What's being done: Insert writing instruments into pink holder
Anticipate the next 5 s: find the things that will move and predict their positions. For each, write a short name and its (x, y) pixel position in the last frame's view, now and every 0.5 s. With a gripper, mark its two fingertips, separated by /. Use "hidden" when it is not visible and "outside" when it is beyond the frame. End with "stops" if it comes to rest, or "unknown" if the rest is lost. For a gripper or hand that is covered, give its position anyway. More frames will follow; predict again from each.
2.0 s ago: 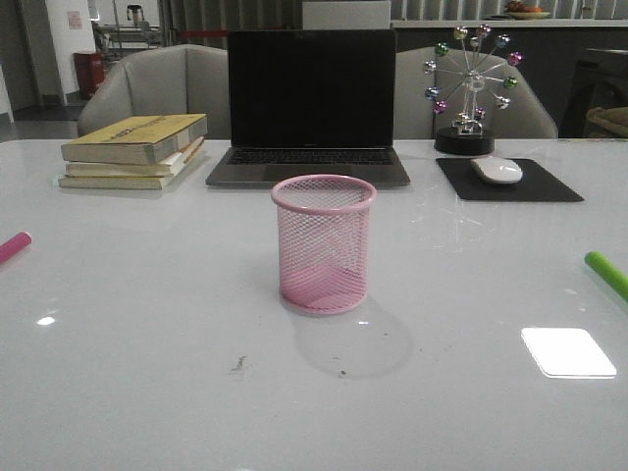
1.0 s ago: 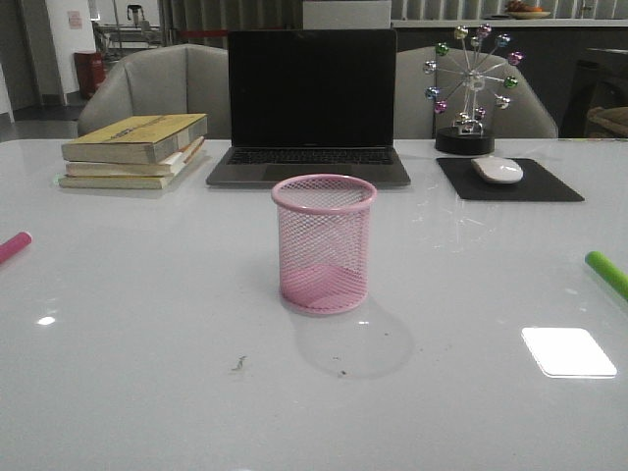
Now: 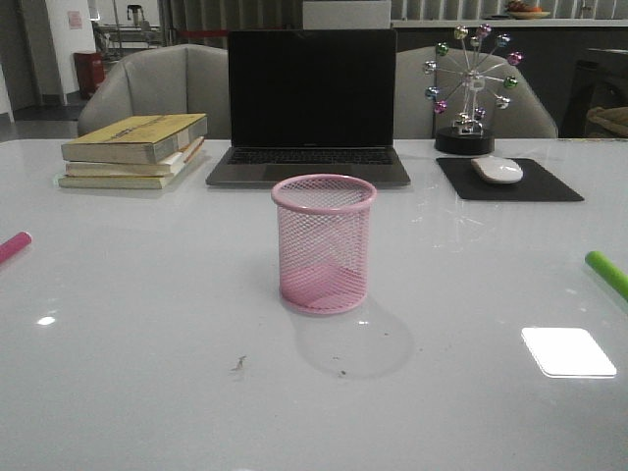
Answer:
green highlighter pen: (620, 284) (620, 284) (620, 284) (620, 284) (623, 283) (556, 182) (444, 24) (330, 120) (317, 225) stops
robot's right gripper: outside outside outside (608, 266)/outside (597, 288)/outside (591, 223)/(624, 223) outside (312, 71)/(340, 69) (325, 105)/(377, 97) (545, 86)/(609, 72) (563, 117)/(626, 100)

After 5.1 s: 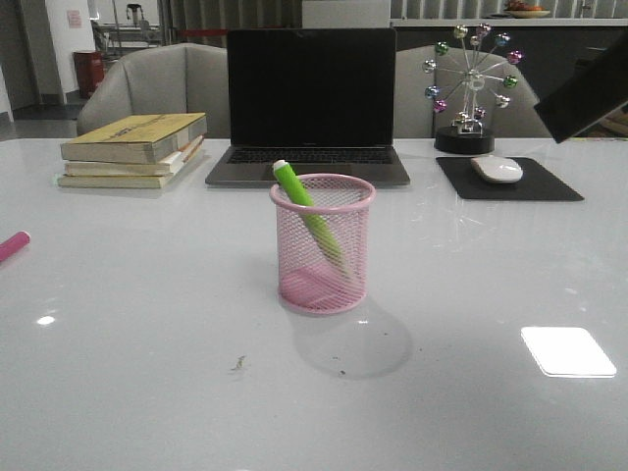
pink highlighter pen: (4, 252) (4, 252) (4, 252) (4, 252) (4, 252) (3, 252) (6, 228) (29, 104) (191, 25) (304, 64) (320, 131)
robot's left gripper: outside outside/(6, 208) outside/(33, 236) outside/(36, 251) outside/(39, 257) outside/(28, 254) (10, 229)/(29, 229) (50, 64)/(71, 66) outside (322, 12)/(346, 10) (334, 102)/(356, 104)

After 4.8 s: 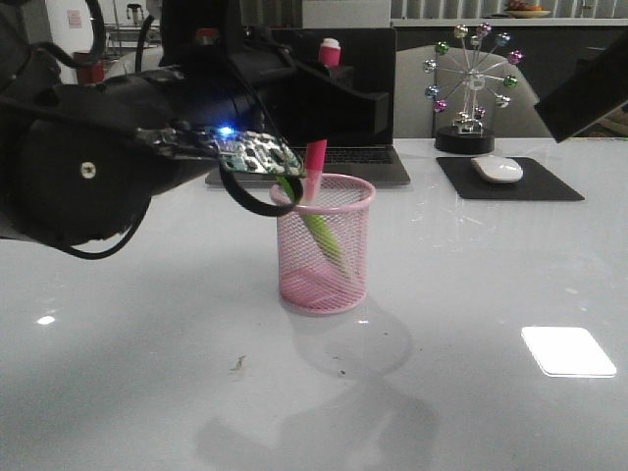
pink highlighter pen: (320, 123) (320, 143) (327, 197) (344, 227) stops
robot's left gripper: (332, 87)/(355, 88) (334, 106)/(357, 108) (326, 106)/(365, 109) (325, 106)/(367, 109) (323, 83)/(366, 90) outside outside outside outside outside outside
robot's right gripper: (563, 118)/(626, 101) (563, 118)/(626, 101) (563, 118)/(626, 101) (563, 118)/(626, 101) (563, 118)/(626, 101) (563, 118)/(626, 101) (563, 118)/(626, 101) (563, 118)/(626, 101) (563, 118)/(626, 101) (590, 119)/(611, 113) (591, 119)/(612, 114)

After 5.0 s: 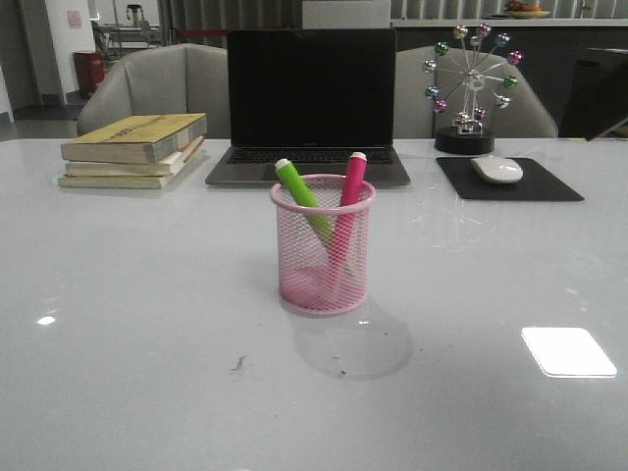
robot's right gripper: (591, 119)/(612, 114) (592, 120)/(612, 114) (592, 120)/(612, 114) (592, 121)/(613, 115) (592, 121)/(613, 115) outside outside outside outside outside outside

